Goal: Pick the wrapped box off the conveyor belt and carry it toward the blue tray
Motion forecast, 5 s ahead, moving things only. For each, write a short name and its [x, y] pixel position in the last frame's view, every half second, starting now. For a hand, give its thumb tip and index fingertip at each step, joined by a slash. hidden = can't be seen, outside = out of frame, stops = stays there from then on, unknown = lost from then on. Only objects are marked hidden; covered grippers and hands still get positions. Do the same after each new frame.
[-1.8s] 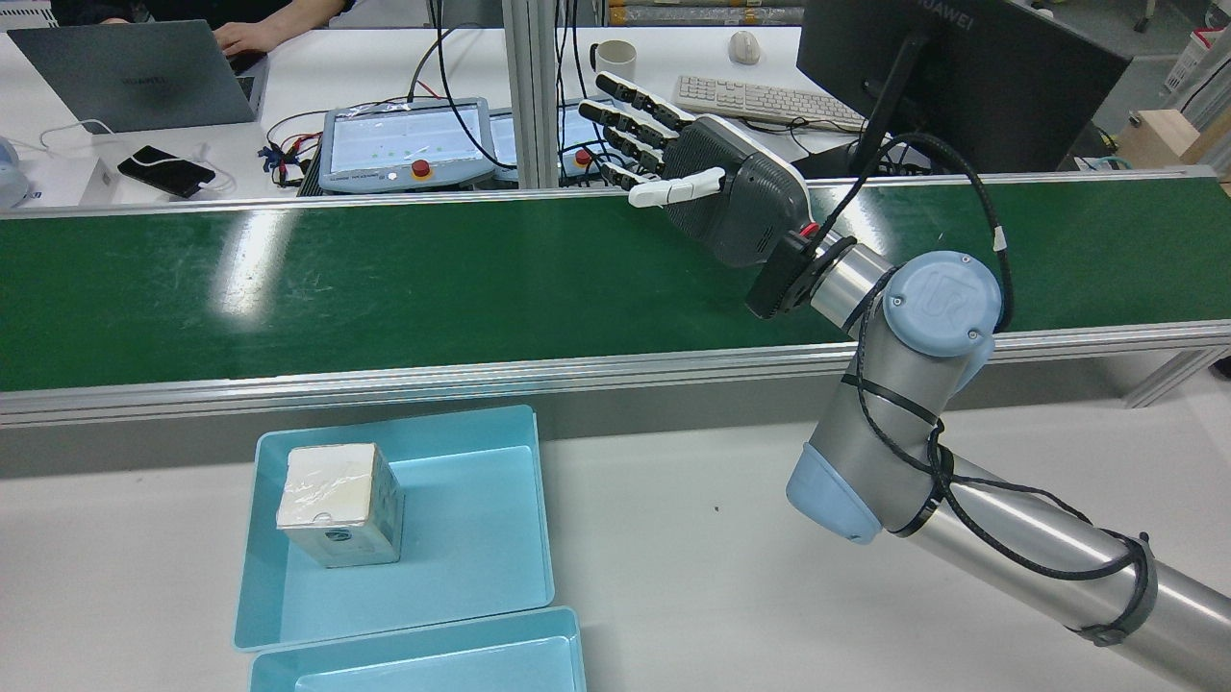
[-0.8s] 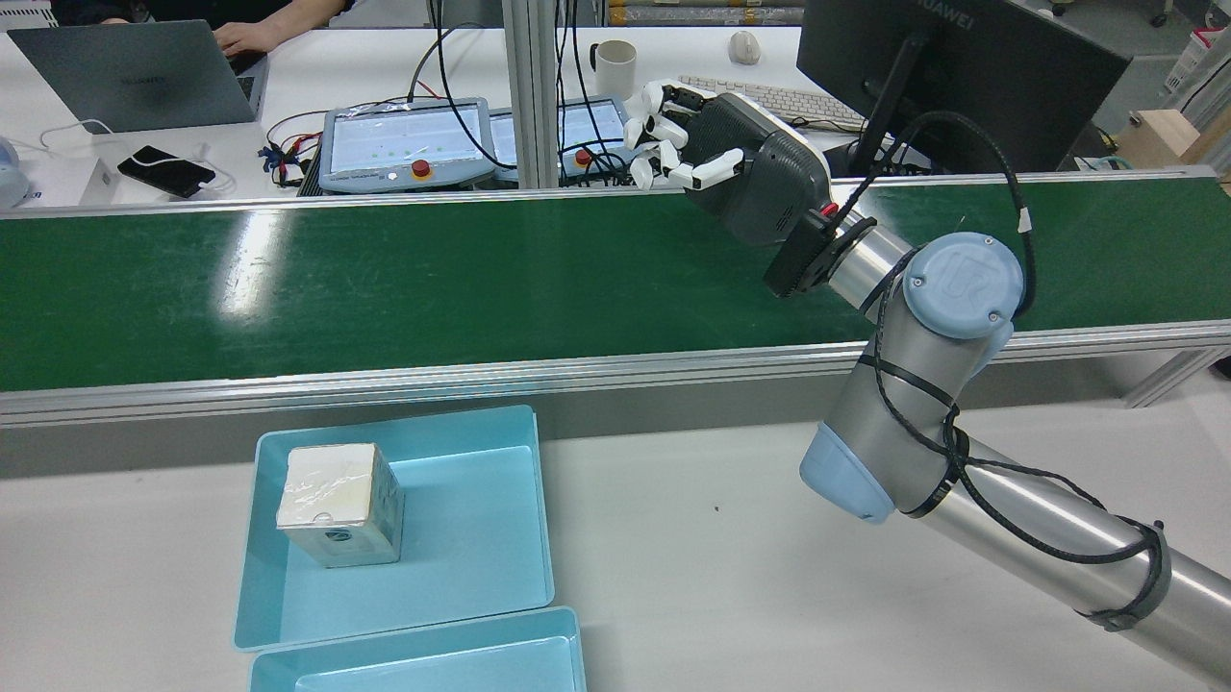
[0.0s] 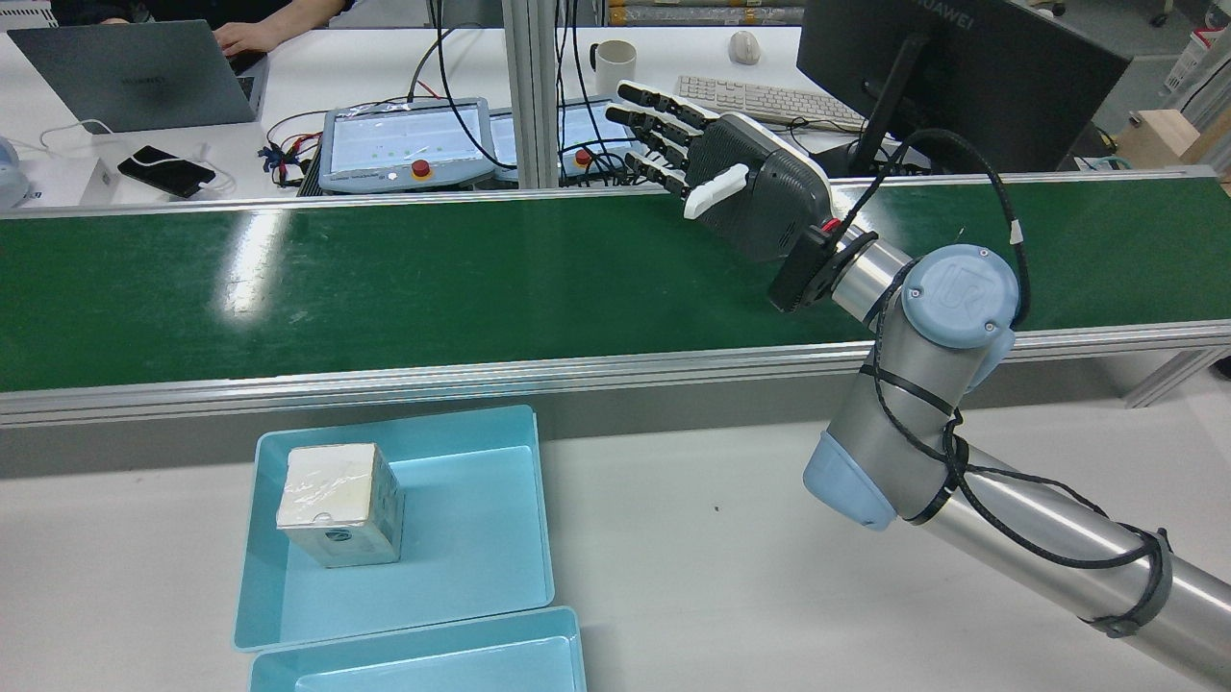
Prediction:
tall white plastic-wrapped box: hidden hidden hidden [2, 271] [8, 269] [15, 260] [22, 250] [36, 243] [54, 238] [73, 235] [98, 233]
five-fingered robot hand: [687, 213]/[619, 88] [681, 210]/[623, 106] [687, 213]/[637, 110] [687, 221]/[644, 127] [687, 230]/[642, 142] [694, 216]/[650, 126] [702, 201]/[658, 109] [695, 196]/[651, 103] [678, 199]/[633, 104] [662, 199]/[622, 105] [661, 197]/[631, 101]

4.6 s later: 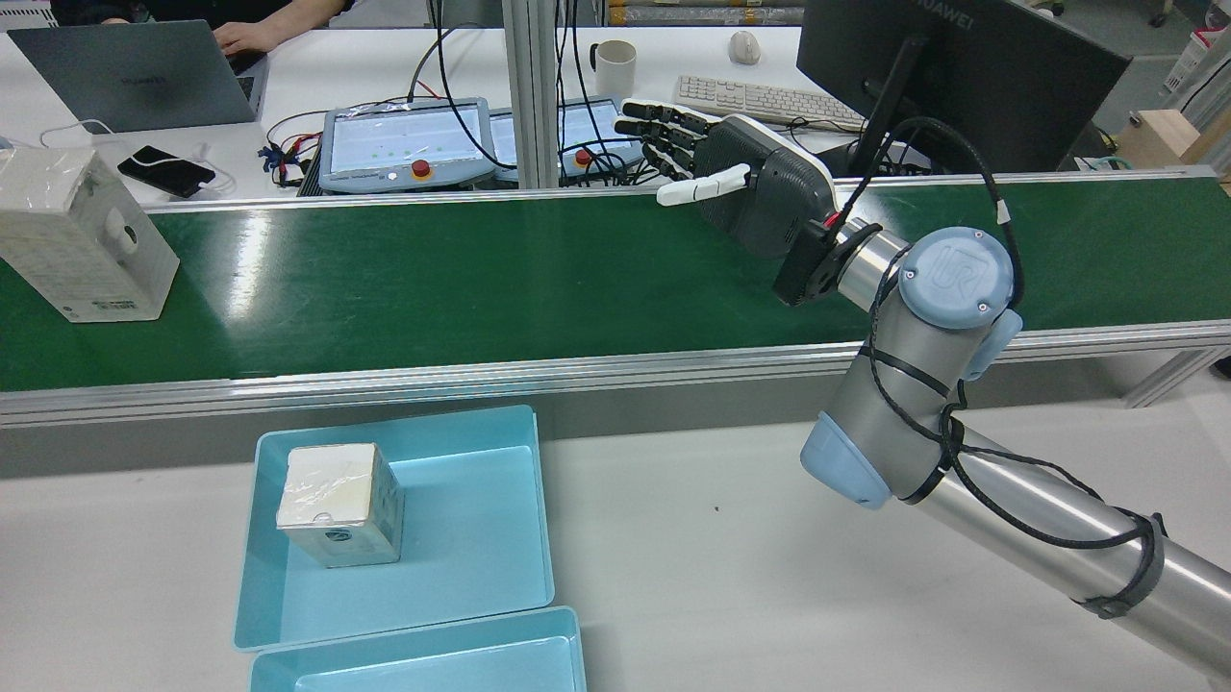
tall white plastic-wrapped box: [79, 235] [104, 233] [135, 231] [167, 230] [197, 229] [226, 229] [257, 227] [287, 225] [317, 224] [348, 222] [379, 220]
five-fingered robot hand: [658, 198]/[621, 106] [662, 196]/[635, 100] [656, 201]/[629, 103] [651, 206]/[624, 107] [647, 208]/[619, 108] [652, 200]/[616, 102] [651, 202]/[615, 103] [650, 204]/[614, 104] [648, 212]/[612, 115] [644, 221]/[610, 127] [640, 228]/[608, 134]

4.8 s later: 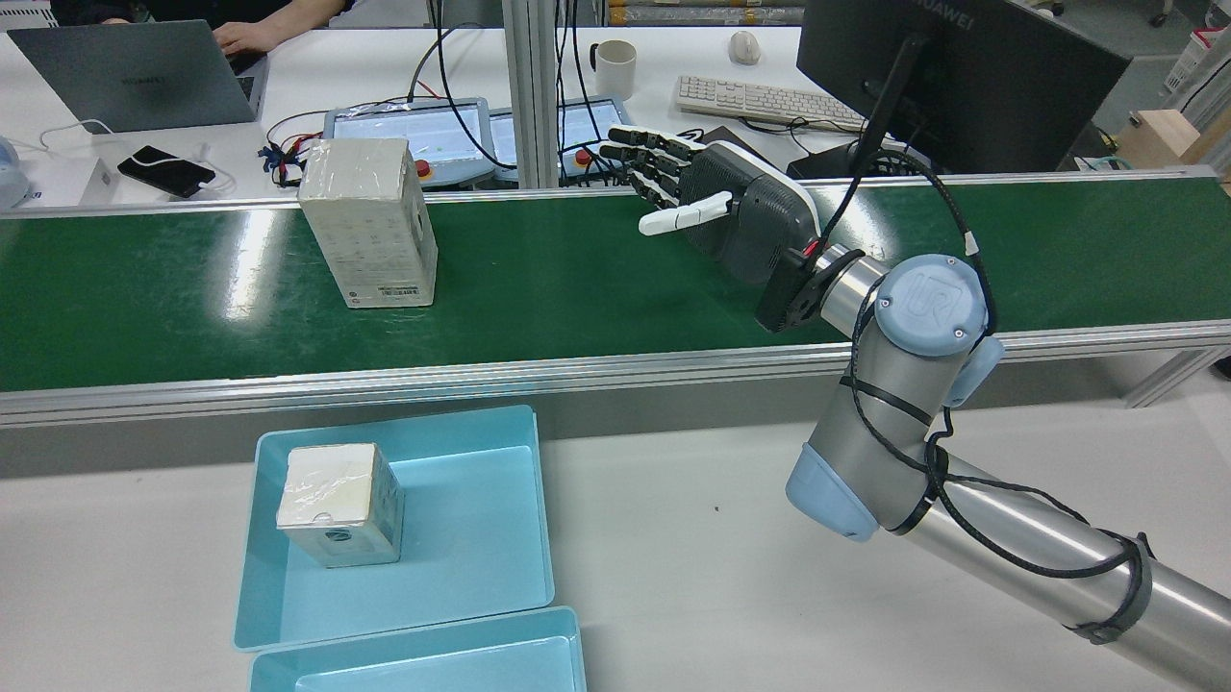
tall white plastic-wrapped box: [369, 221] [398, 219] [425, 219] [453, 218] [483, 217] [513, 216] [544, 215] [574, 213] [603, 212] [626, 212] [637, 217]
five-fingered robot hand: [640, 227]/[608, 133] [639, 232]/[608, 137] [640, 233]/[609, 138] [653, 213]/[628, 110] [651, 212]/[627, 109] [644, 217]/[620, 119] [637, 222]/[613, 127] [630, 231]/[610, 133] [627, 238]/[609, 141] [626, 235]/[596, 146] [636, 251]/[584, 156]
human hand: [217, 40]/[212, 48] [217, 40]/[212, 48] [217, 40]/[212, 48] [217, 40]/[212, 48] [219, 47]/[217, 58] [221, 55]/[223, 70] [223, 62]/[229, 81] [223, 63]/[229, 83] [223, 63]/[229, 83] [219, 52]/[221, 67] [215, 41]/[213, 51]

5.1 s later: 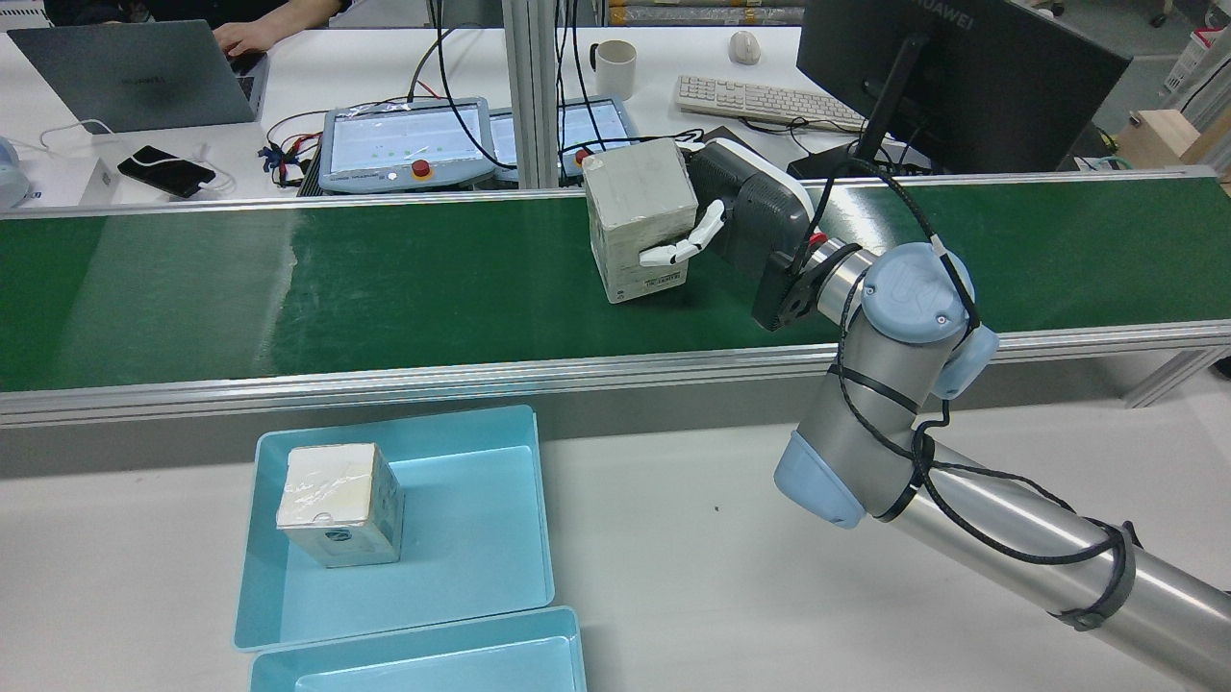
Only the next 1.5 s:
tall white plastic-wrapped box: [639, 219] [602, 242] [526, 341] [470, 441]
five-fingered robot hand: [640, 259]/[583, 160] [618, 284]/[569, 171] [545, 387]/[505, 264] [494, 491]/[439, 363]

